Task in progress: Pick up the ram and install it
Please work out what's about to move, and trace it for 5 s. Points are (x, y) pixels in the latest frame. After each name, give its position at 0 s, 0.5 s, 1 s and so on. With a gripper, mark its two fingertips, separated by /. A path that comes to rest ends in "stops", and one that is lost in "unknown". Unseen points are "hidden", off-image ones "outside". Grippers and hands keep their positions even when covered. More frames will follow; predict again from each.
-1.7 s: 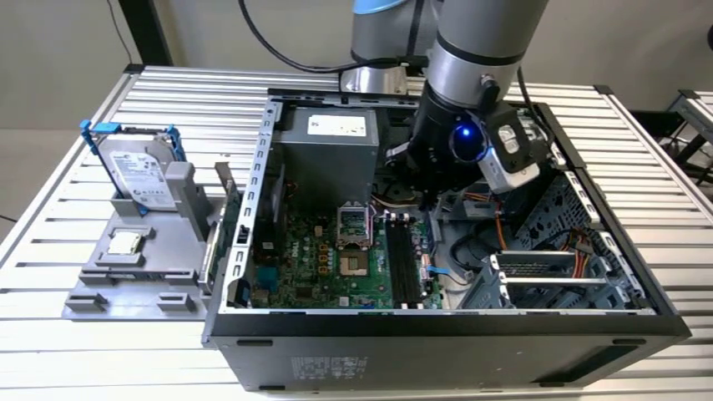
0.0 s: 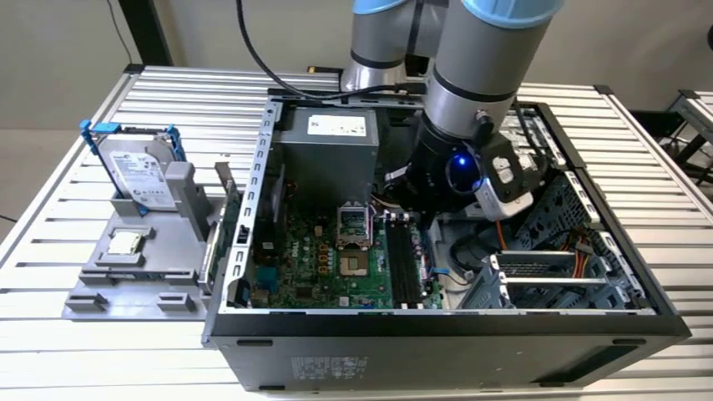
RAM stick: (423, 241) (421, 246) (420, 250) (419, 253) (418, 255) stops
gripper: (422, 224)/(422, 224) (422, 230)/(422, 230) (421, 234)/(421, 234) (420, 237)/(420, 237) (419, 239)/(419, 239) (418, 241)/(418, 241) stops

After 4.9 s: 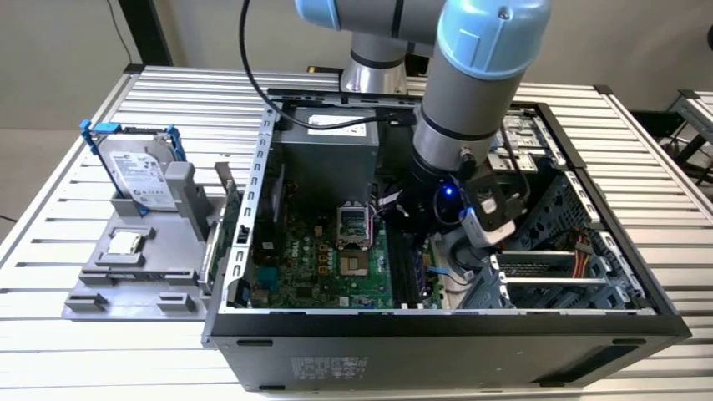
gripper: (415, 244)/(415, 244) (414, 245)/(414, 245) (414, 244)/(414, 244) (414, 244)/(414, 244) (413, 245)/(413, 245) (413, 248)/(413, 248) (412, 250)/(412, 250) (431, 247)/(396, 247) (445, 242)/(385, 241) (449, 234)/(387, 232) (450, 230)/(387, 229)

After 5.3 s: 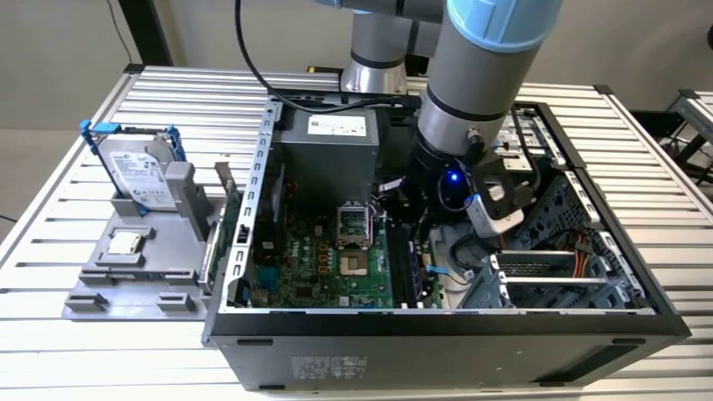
gripper: (430, 233)/(405, 233) (417, 235)/(417, 235) stops

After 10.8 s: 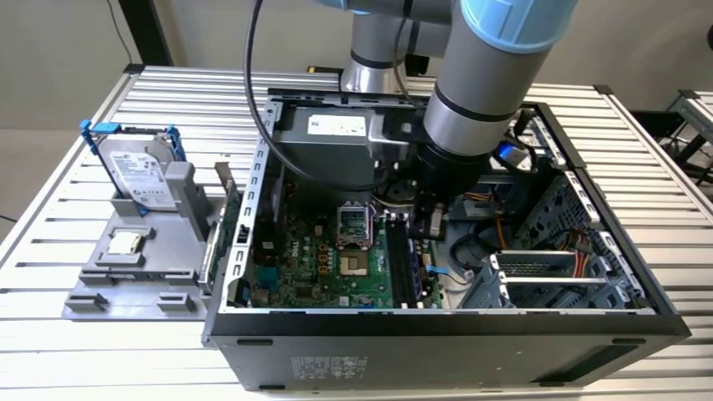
gripper: (415, 235)/(415, 235) (415, 235)/(415, 235) (416, 238)/(416, 238) (416, 240)/(416, 240) (416, 242)/(416, 242) (415, 244)/(415, 244) (414, 247)/(414, 247) (413, 249)/(413, 249) (414, 248)/(414, 248) (415, 243)/(415, 243) (416, 240)/(416, 240)

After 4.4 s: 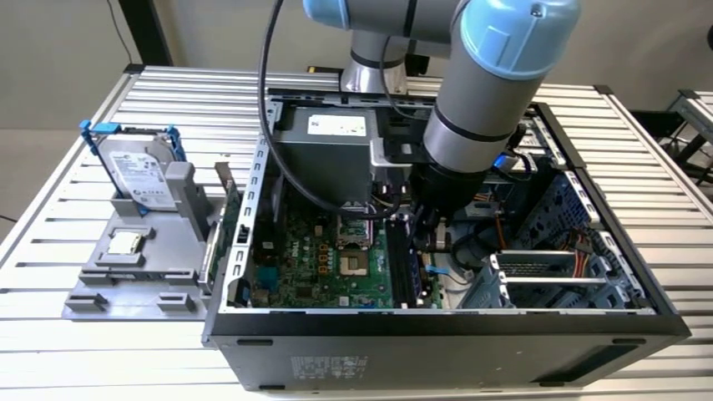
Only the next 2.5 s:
gripper: (415, 244)/(415, 244) (415, 241)/(415, 241) (417, 235)/(417, 235) (419, 229)/(419, 229) (422, 223)/(422, 223) (424, 216)/(424, 216)

